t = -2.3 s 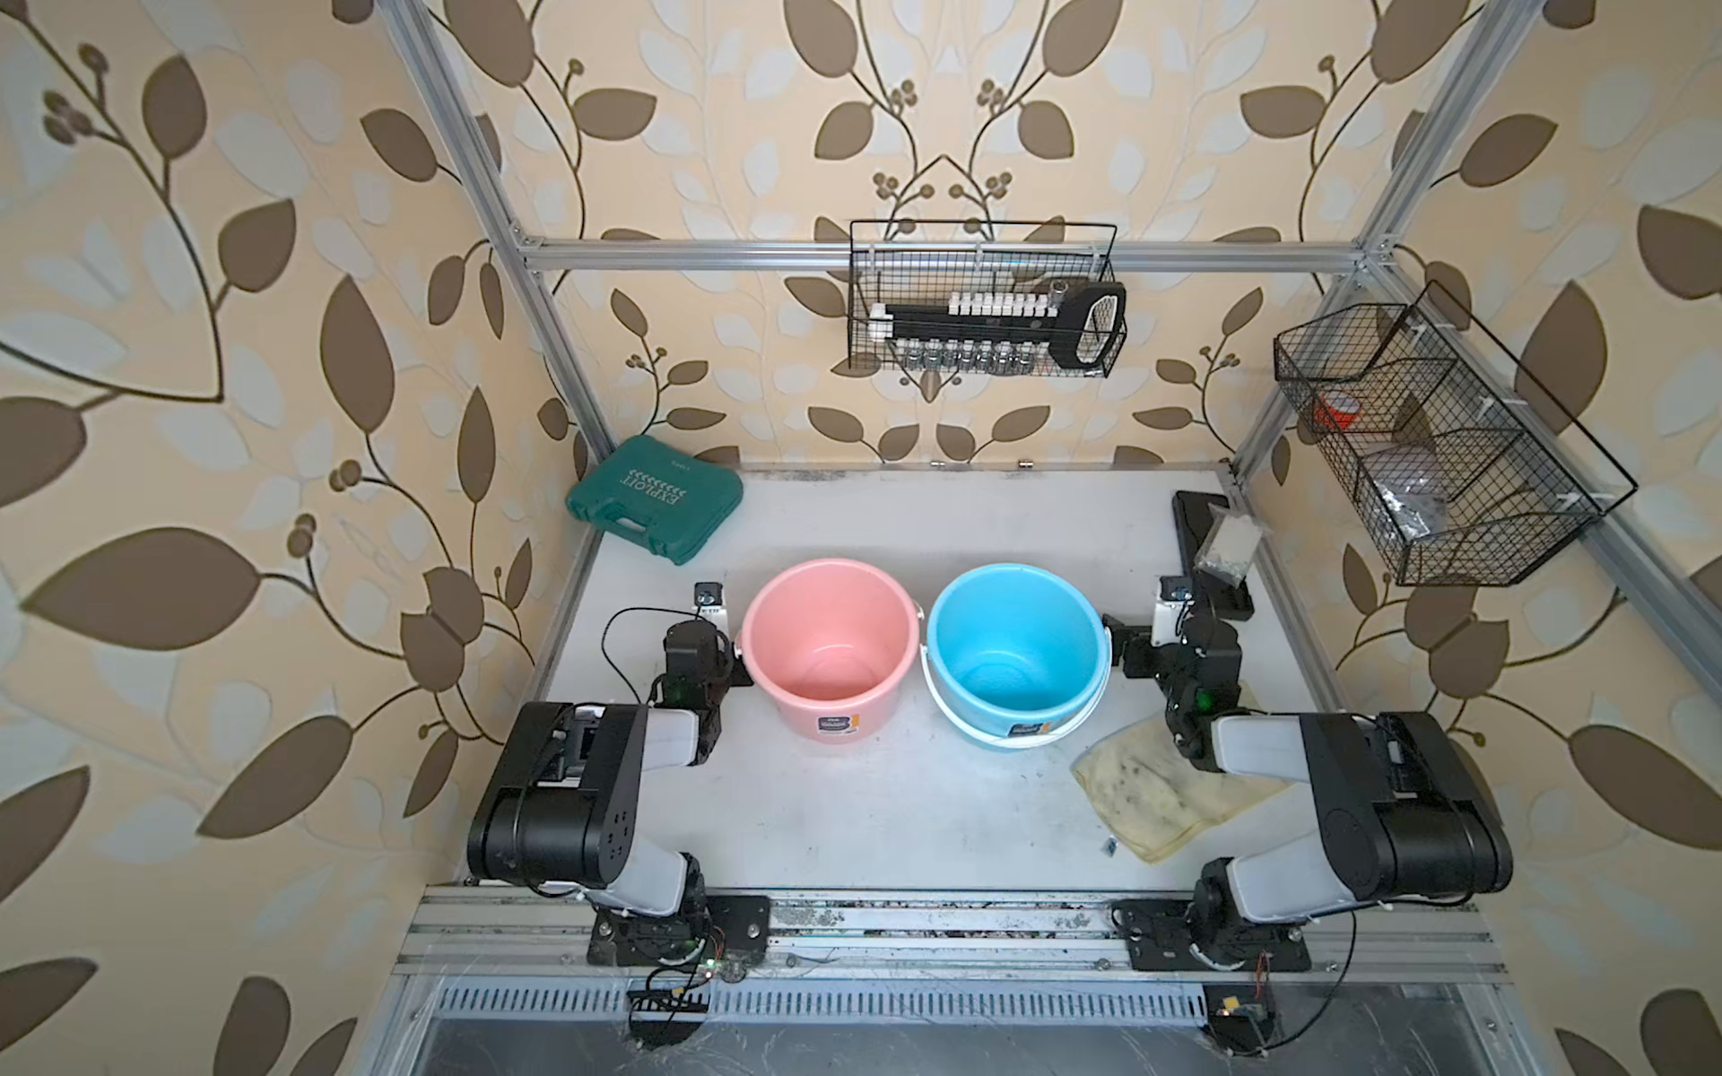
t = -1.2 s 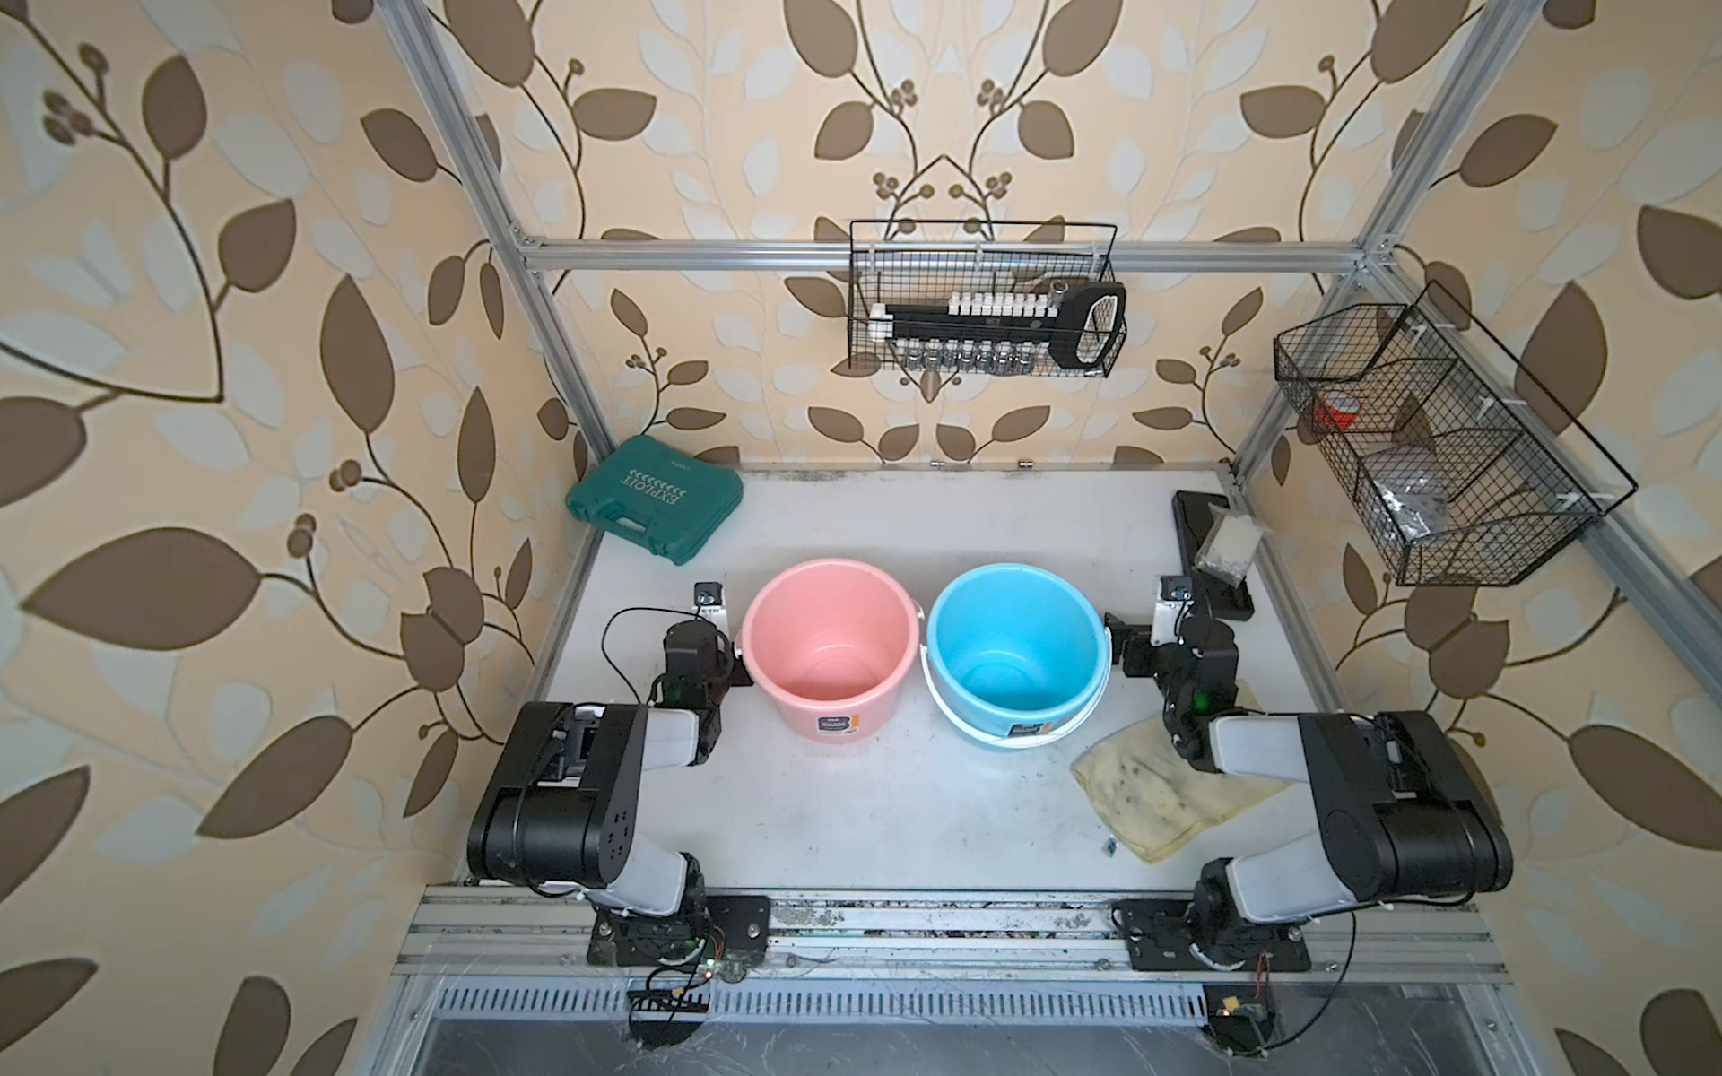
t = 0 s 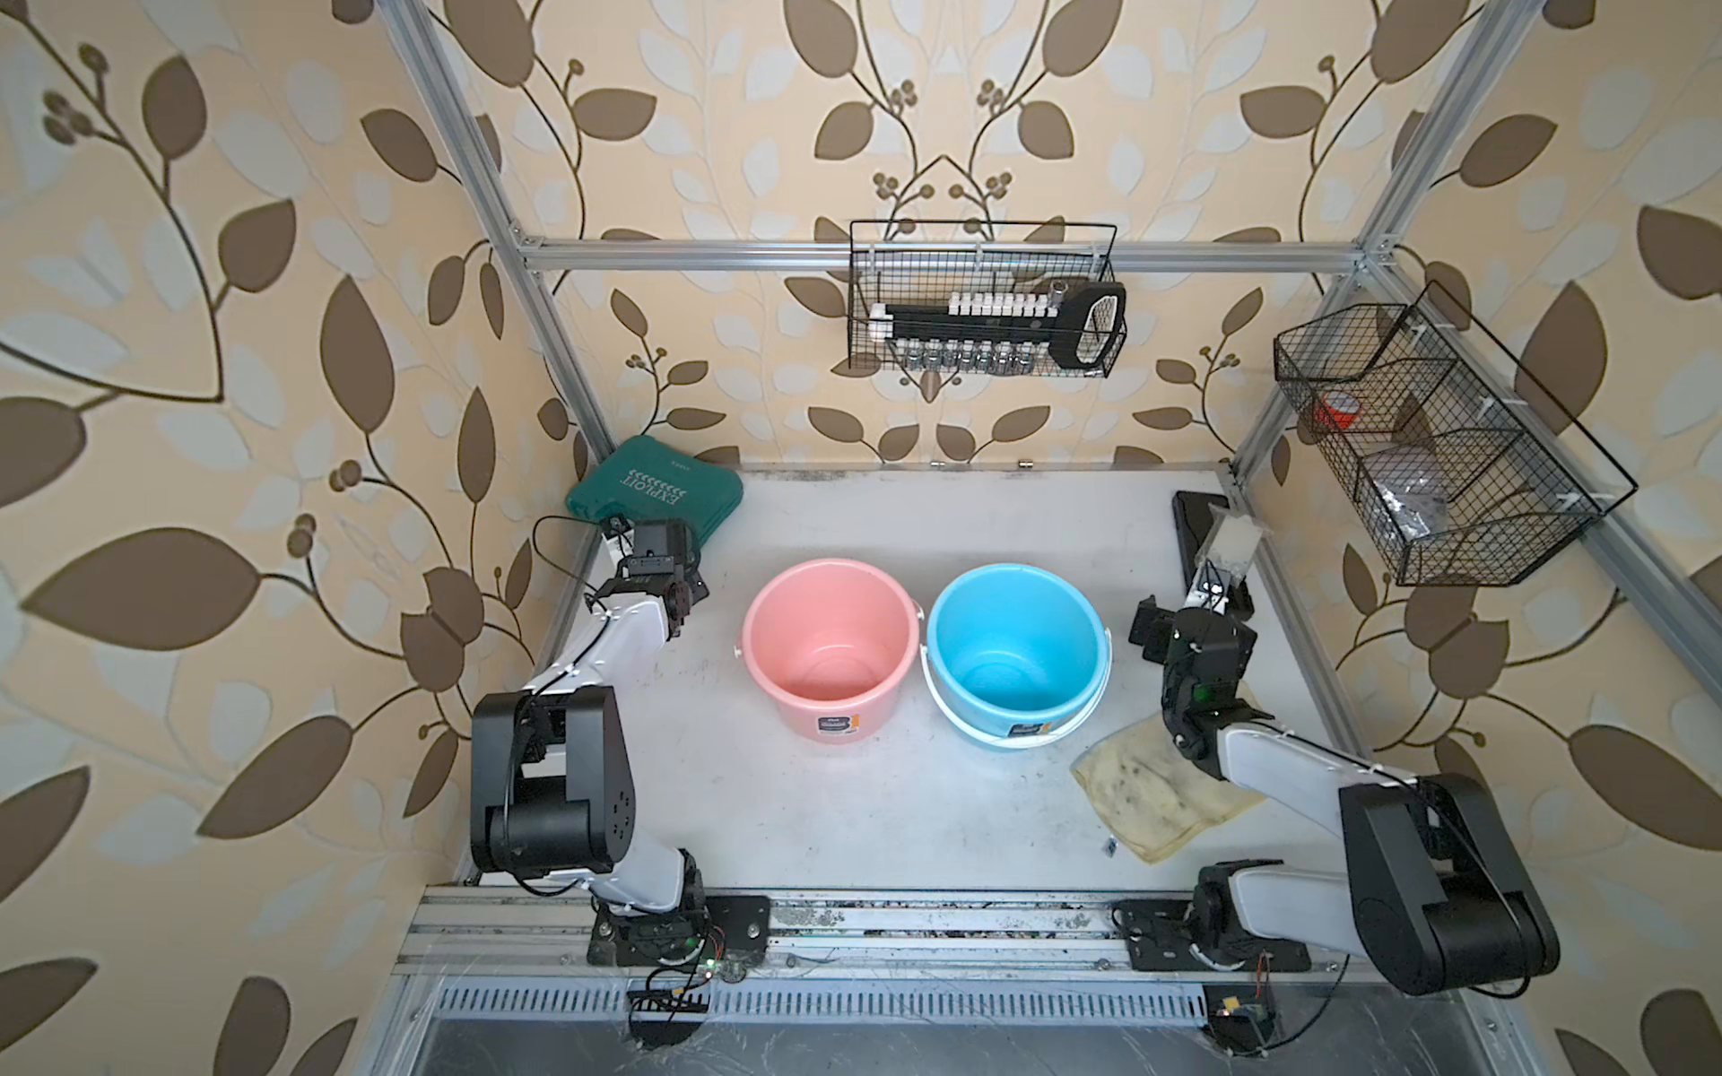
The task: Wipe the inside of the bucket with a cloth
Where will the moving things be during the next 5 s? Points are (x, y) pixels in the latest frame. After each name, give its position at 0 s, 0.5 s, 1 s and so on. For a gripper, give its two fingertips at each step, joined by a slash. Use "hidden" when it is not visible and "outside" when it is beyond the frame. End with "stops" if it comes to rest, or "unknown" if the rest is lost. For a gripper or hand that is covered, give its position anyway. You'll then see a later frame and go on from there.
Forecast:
blue bucket: (1017, 654) (1017, 654) (1017, 654) (1017, 654) (1017, 654) (1017, 654) (1027, 650) (1032, 643) (1025, 629) stops
robot's left gripper: (610, 613)/(671, 583) (681, 555)/(742, 532) (827, 491)/(895, 495) (919, 548)/(982, 576) (941, 564)/(988, 589) (953, 581)/(978, 596) (965, 590)/(973, 595) (970, 590)/(976, 593) (964, 576)/(970, 579) stops
robot's right gripper: (1157, 602)/(1227, 620) (1194, 587)/(1263, 619) (1181, 605)/(1246, 641) (1167, 612)/(1230, 645) (1160, 625)/(1223, 658) (1148, 648)/(1209, 684) (1148, 682)/(1208, 723) (1155, 718)/(1217, 765) (1161, 745)/(1226, 795) (1155, 745)/(1221, 789) (1138, 754)/(1205, 792)

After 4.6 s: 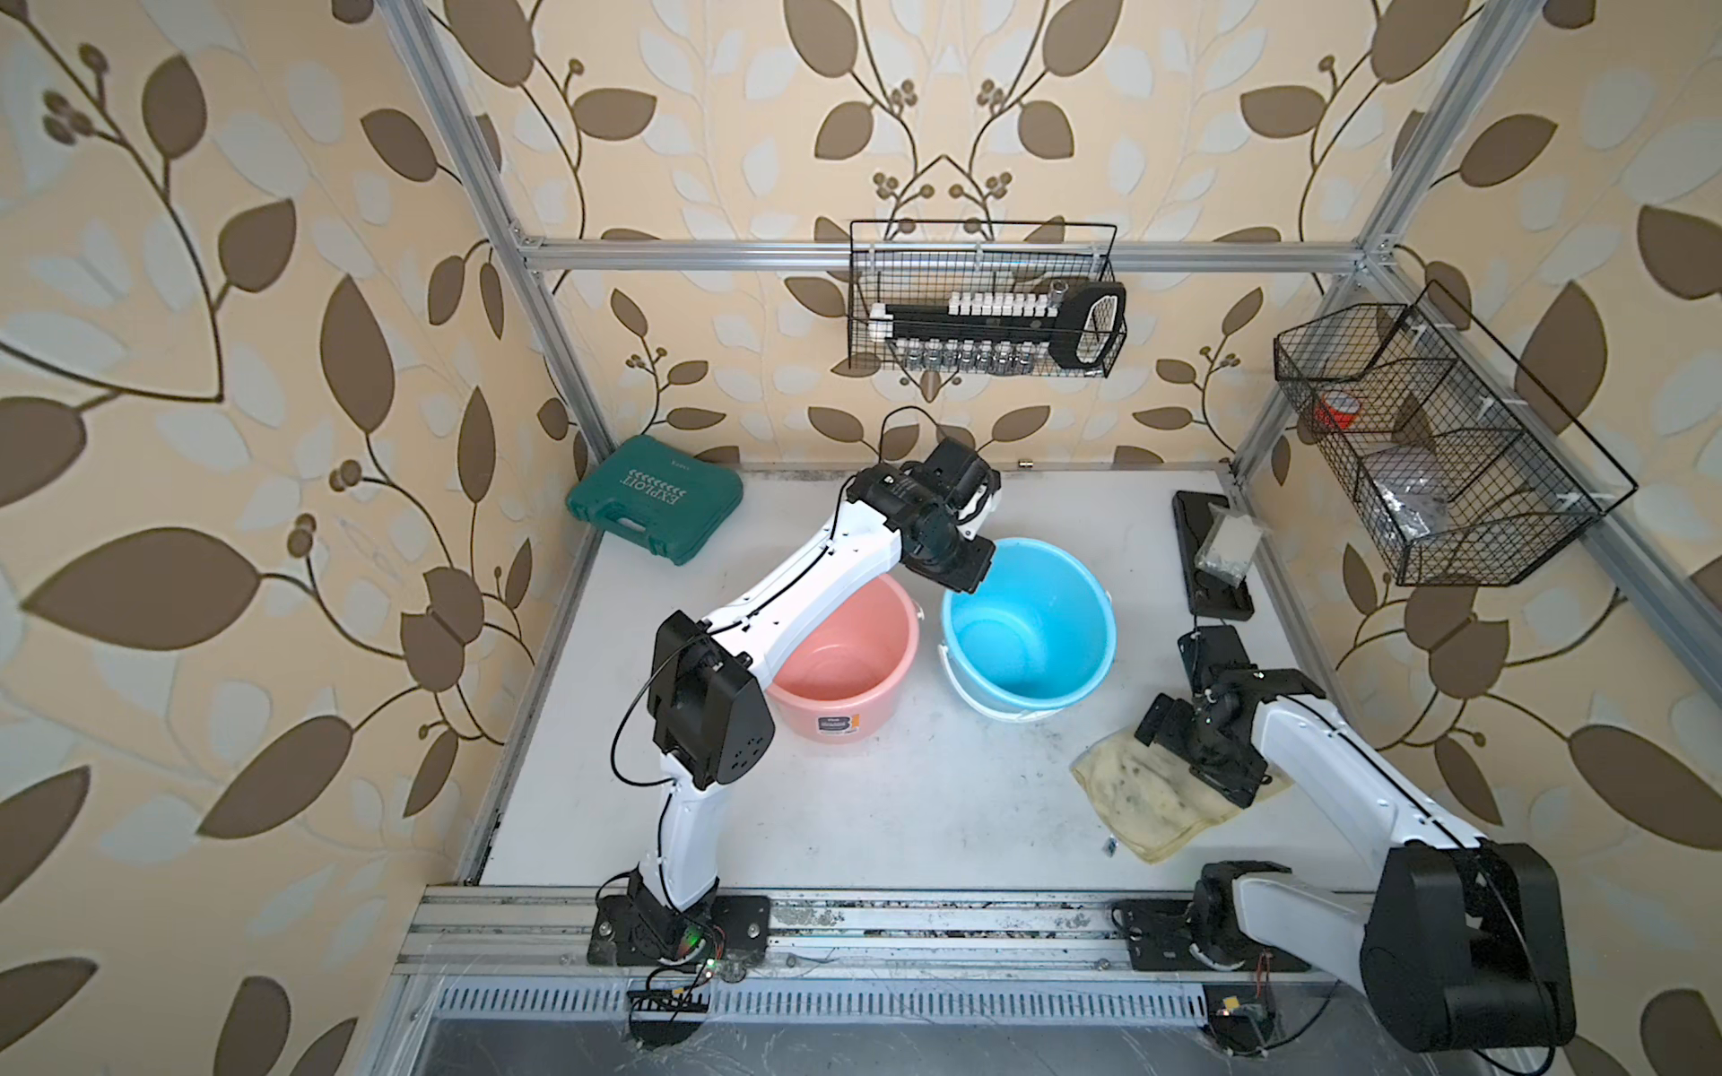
blue bucket: (1028, 627) (1033, 619) (1030, 611) (1026, 606) (1023, 603) (1014, 603) (981, 577) (967, 567) (985, 560) (993, 584) (1020, 605)
pink bucket: (831, 648) (831, 648) (831, 648) (831, 648) (831, 648) (831, 648) (808, 648) (794, 648) stops
stained yellow cloth: (1184, 772) (1179, 772) (1179, 769) (1179, 767) (1173, 761) (1133, 753) (1116, 757) (1106, 759) (1130, 691) (1103, 589) (1051, 606)
robot's left gripper: (967, 574)/(973, 577) (968, 567)/(974, 569) (963, 558)/(969, 560) (960, 556)/(965, 558) (953, 553)/(959, 555) (944, 551)/(950, 553) (915, 542)/(921, 543) (895, 530)/(901, 531) (911, 525)/(917, 526) (925, 553)/(930, 553) (967, 575)/(972, 576)
robot's right gripper: (1152, 745)/(1218, 788) (1134, 750)/(1201, 787) (1131, 748)/(1185, 776) (1130, 747)/(1192, 779) (1125, 743)/(1192, 775) (1087, 733)/(1150, 764) (1083, 734)/(1124, 755) (1100, 743)/(1100, 743) (1136, 661)/(1136, 661) (1103, 569)/(1104, 569) (1024, 592)/(1024, 592)

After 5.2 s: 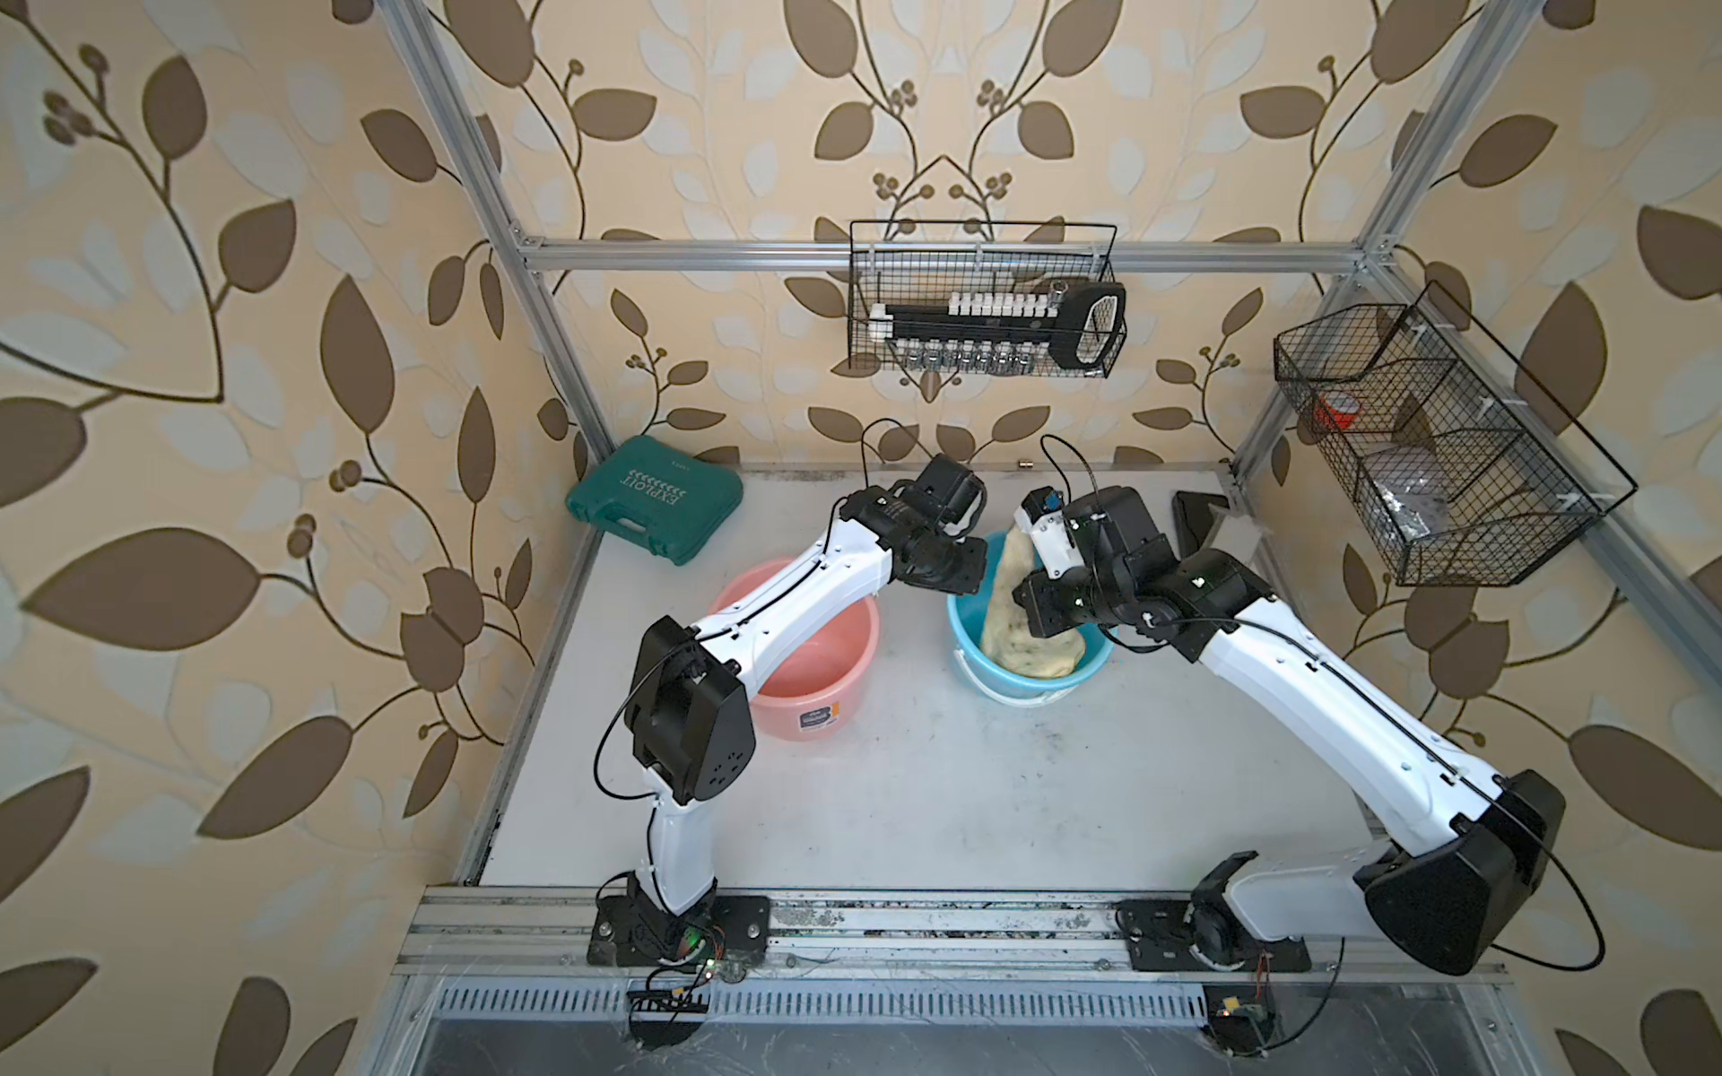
stained yellow cloth: (1030, 613) (1033, 619) (1034, 625) (1030, 627) (1025, 629) (1021, 631) (1015, 631) (1006, 626) (989, 621) (970, 616) (989, 632)
robot's right gripper: (1019, 595)/(1020, 595) (1031, 594)/(1031, 594) (1039, 605)/(1039, 605) (1035, 612)/(1035, 612) (1031, 615)/(1032, 614) (1021, 644)/(1021, 644) (1024, 639)/(1024, 639) (1017, 661)/(1017, 661) (962, 675)/(962, 675) (945, 656)/(945, 656) (1004, 628)/(1004, 628)

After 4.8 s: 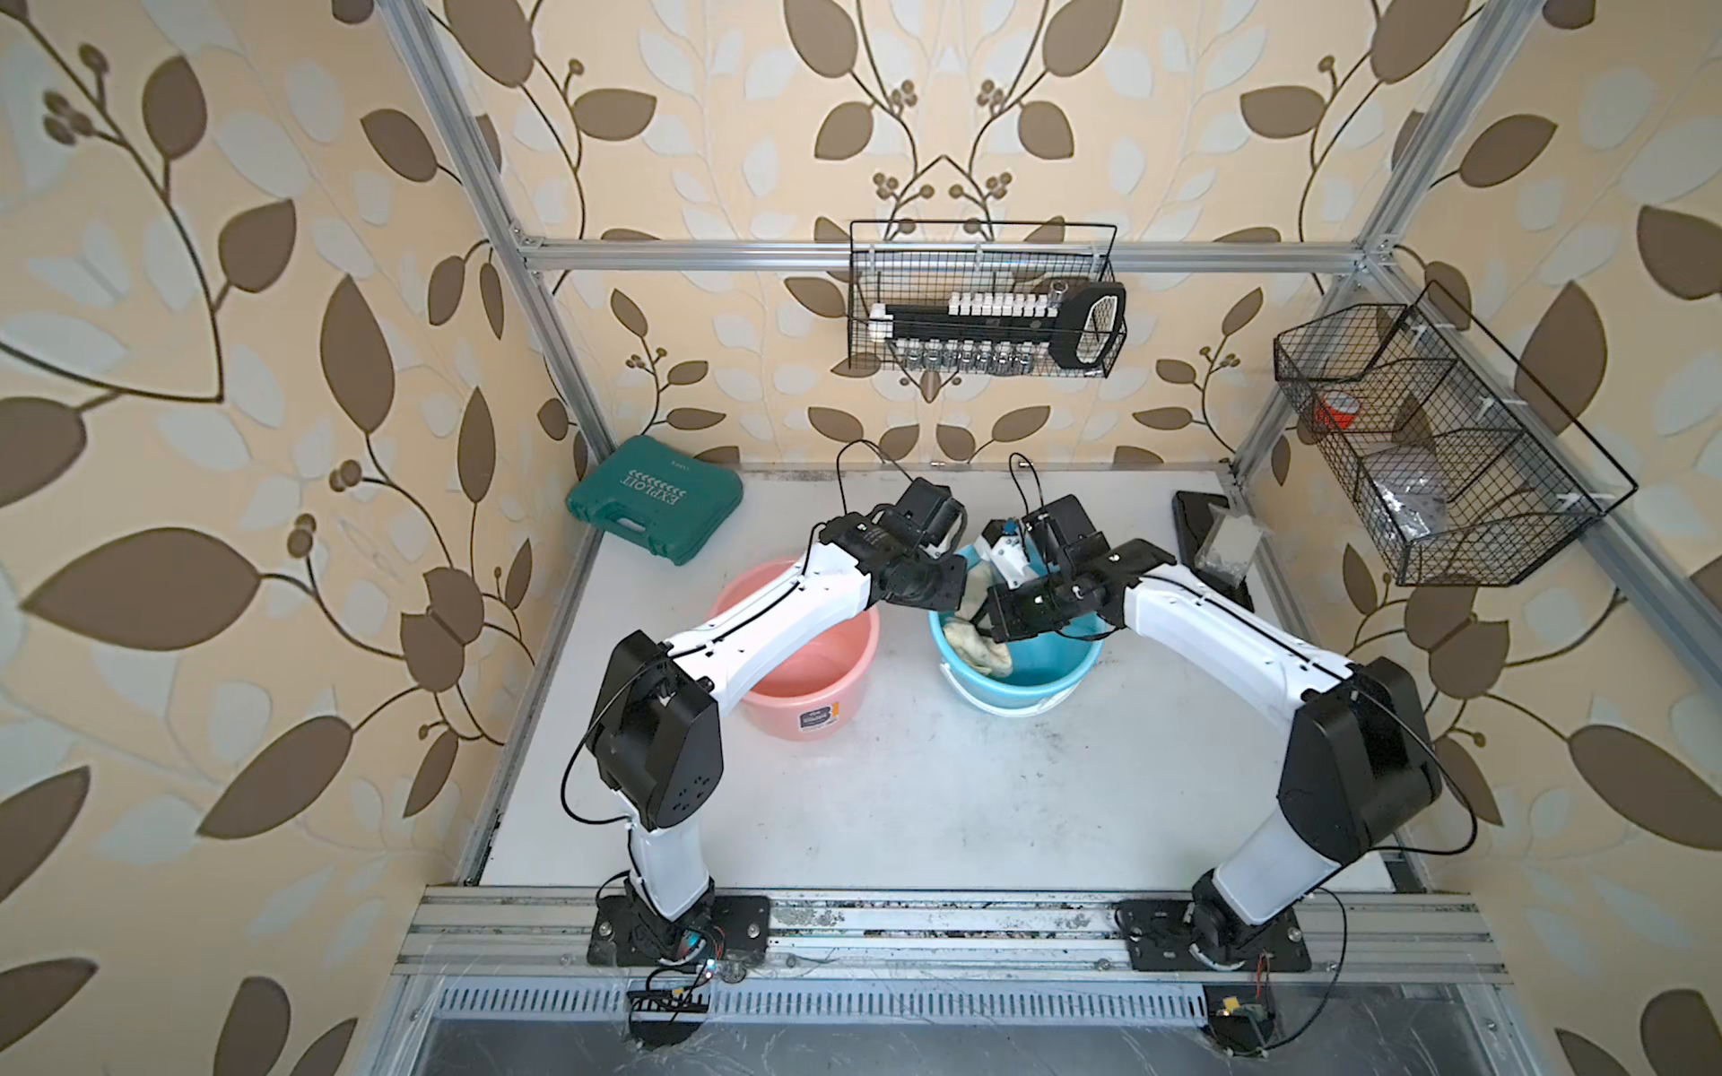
blue bucket: (1017, 621) (1017, 617) (1012, 611) (1010, 607) (1011, 612) (1013, 619) (1016, 617) (1014, 607) (1012, 594) stops
stained yellow cloth: (974, 627) (1012, 641) (1014, 646) (1007, 644) (986, 635) (1005, 638) (1020, 646) (1006, 643) (993, 631) (977, 597) (979, 605)
robot's right gripper: (973, 629)/(973, 629) (1025, 630)/(1025, 630) (1031, 636)/(1031, 636) (1022, 648)/(1022, 648) (964, 660)/(964, 660) (1022, 619)/(1022, 619) (1049, 628)/(1049, 628) (1039, 636)/(1039, 636) (998, 623)/(998, 623) (960, 613)/(960, 613) (964, 607)/(965, 607)

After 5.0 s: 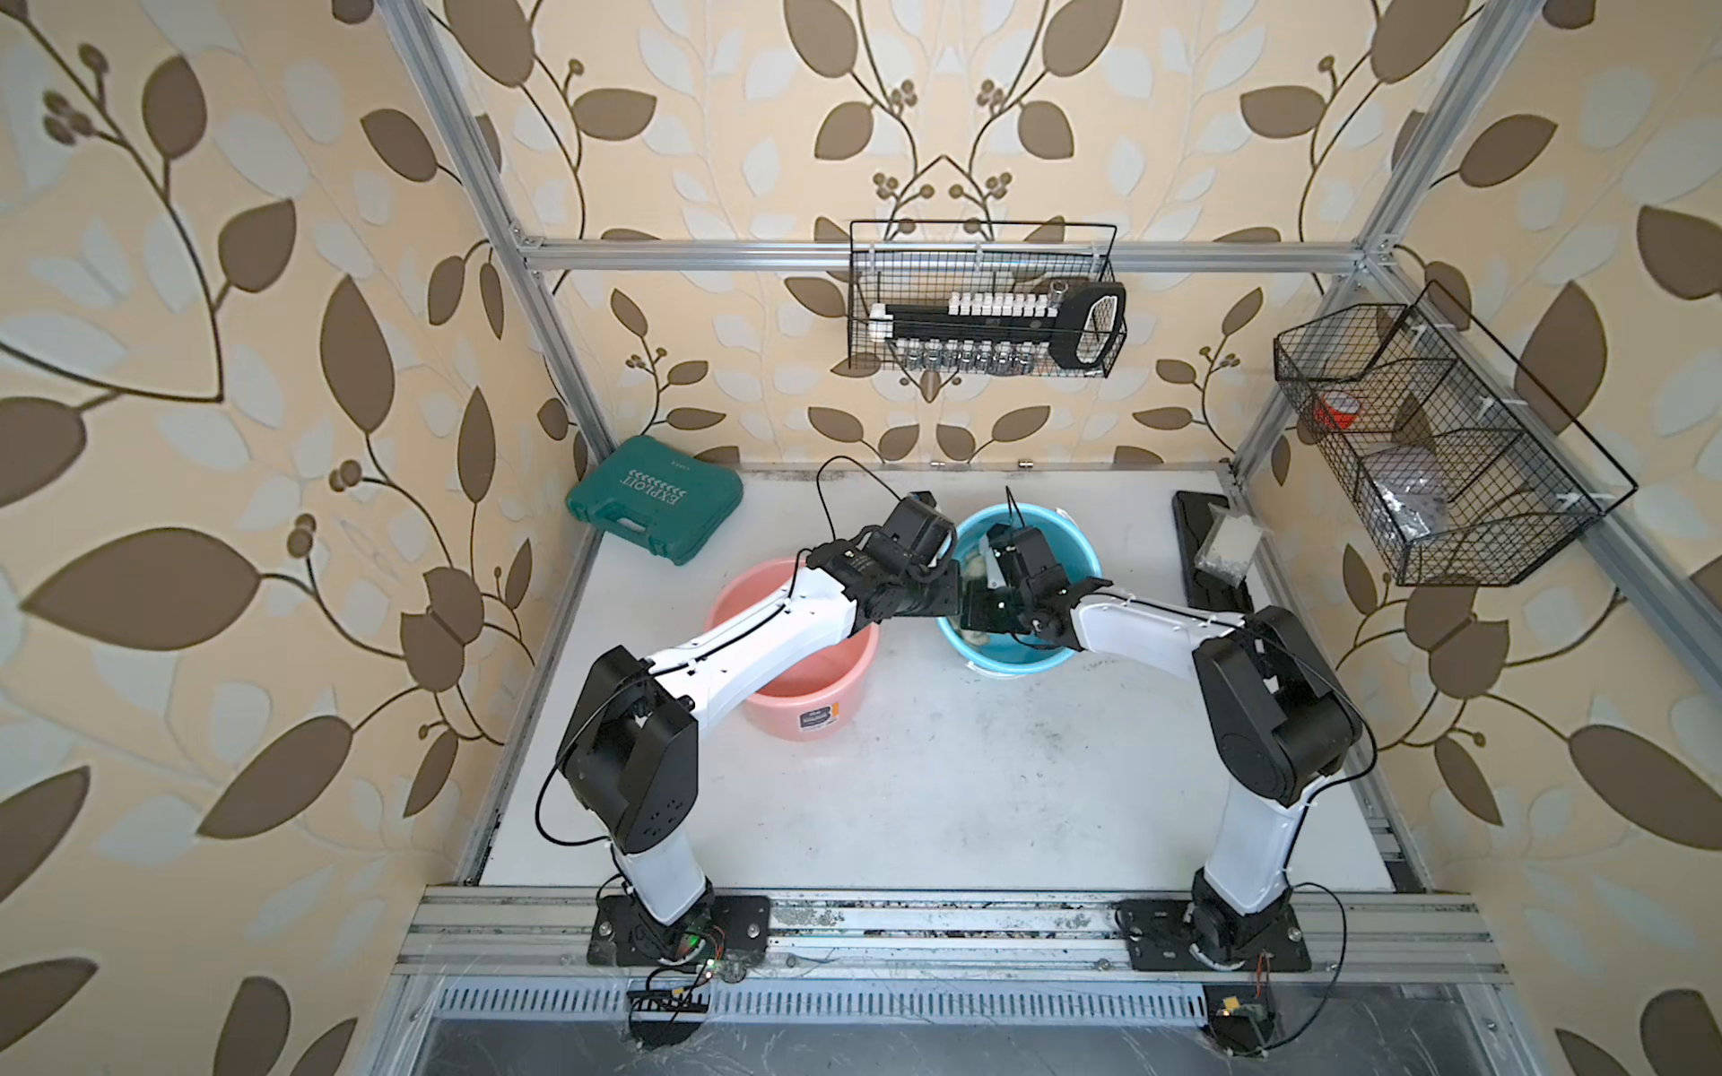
stained yellow cloth: (979, 605) (983, 610) (985, 617) (971, 610) (963, 605) (979, 621) (1005, 624) (1015, 621) (1023, 618) (1026, 617) (1001, 620)
robot's left gripper: (944, 593)/(950, 593) (943, 607)/(949, 606) (940, 602)/(946, 602) (932, 603)/(938, 603) (918, 599)/(924, 599) (930, 596)/(936, 597) (932, 589)/(938, 589) (926, 579)/(931, 579) (914, 574)/(920, 574) (927, 590)/(933, 589) (933, 619)/(939, 619)
robot's right gripper: (964, 607)/(965, 607) (993, 600)/(993, 600) (1023, 591)/(1024, 591) (974, 628)/(974, 628) (937, 625)/(937, 625) (985, 651)/(985, 651) (1035, 652)/(1035, 652) (1087, 646)/(1088, 646) (1180, 604)/(1180, 604) (1043, 586)/(1044, 585) (1028, 568)/(1028, 568)

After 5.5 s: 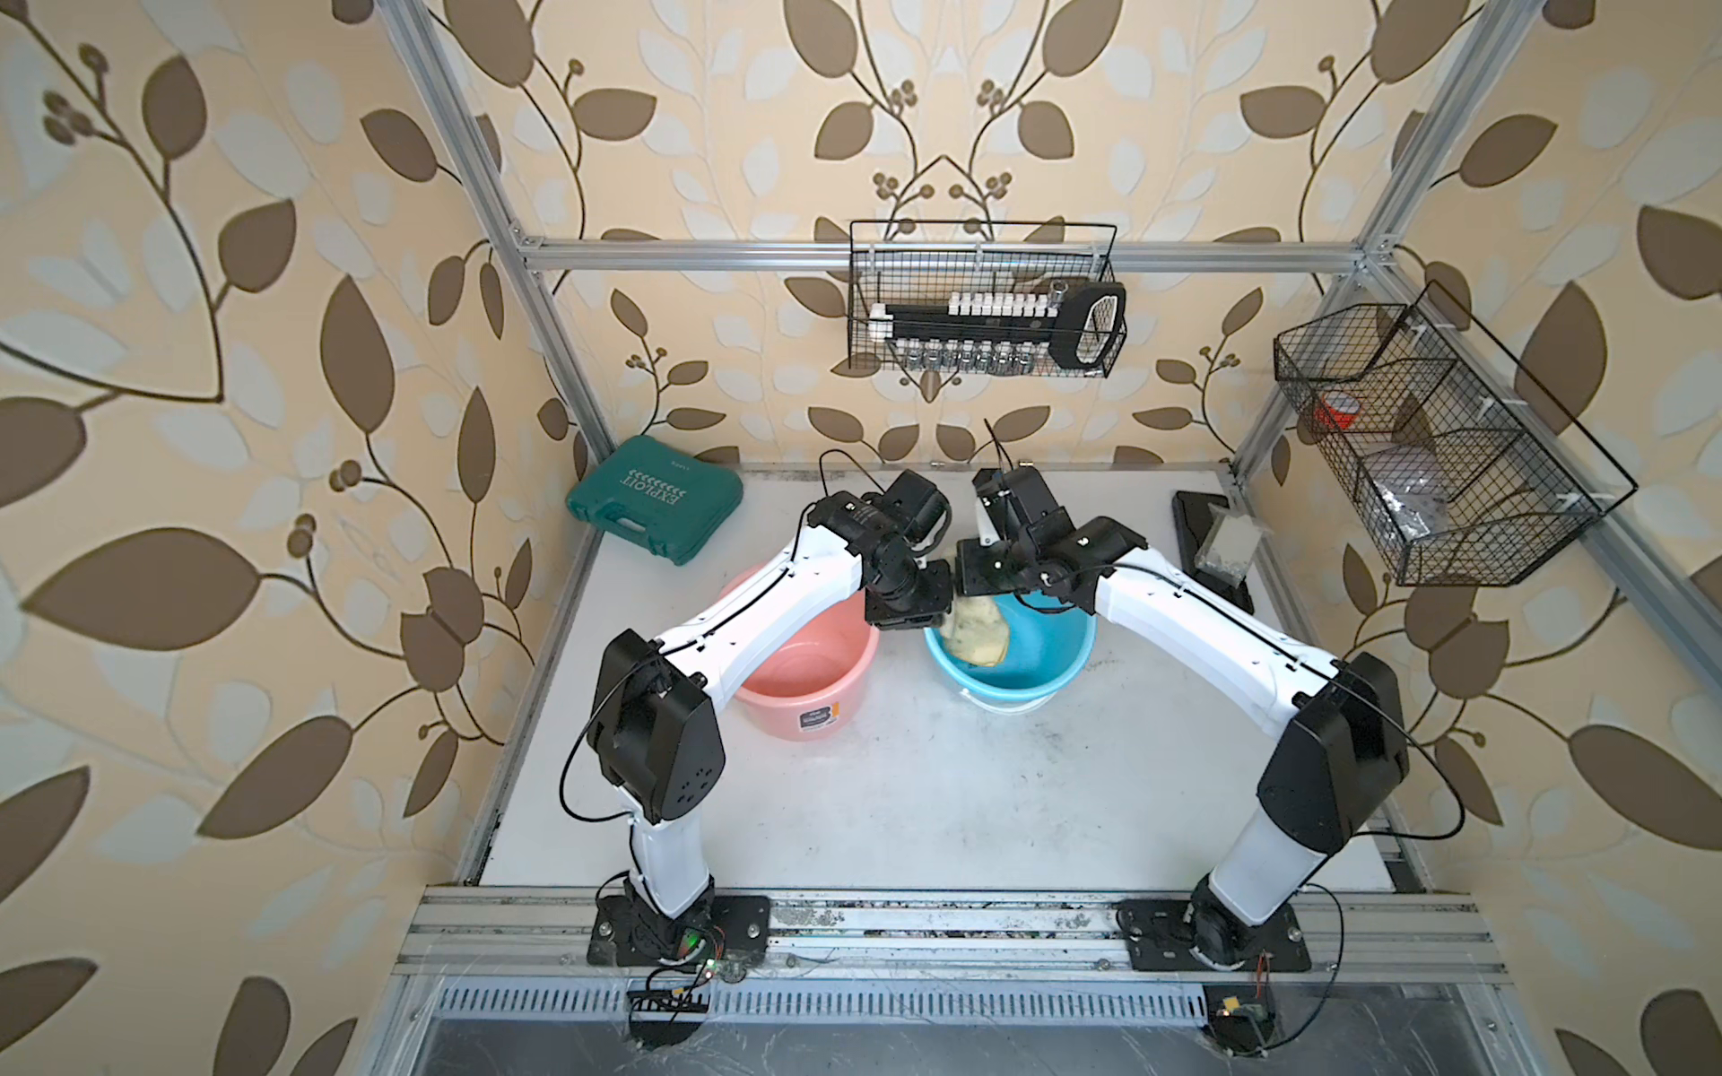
blue bucket: (1009, 619) (1006, 620) (1007, 615) (1009, 611) (998, 602) (987, 596) (978, 601) (977, 598) (982, 601) (988, 606) (993, 611)
robot's left gripper: (933, 623)/(939, 622) (933, 621)/(939, 620) (927, 617)/(933, 616) (932, 612)/(937, 611) (925, 606)/(930, 605) (907, 599)/(913, 597) (903, 601)/(908, 600) (904, 601)/(910, 600) (914, 601)/(919, 600) (916, 603)/(922, 602) (923, 620)/(928, 619)
robot's right gripper: (962, 568)/(962, 568) (951, 579)/(951, 579) (1041, 572)/(1041, 572) (1027, 569)/(1027, 569) (946, 580)/(946, 580) (973, 615)/(973, 615) (988, 606)/(988, 606) (996, 616)/(996, 616) (1001, 622)/(1001, 622) (974, 642)/(974, 642) (973, 653)/(973, 653)

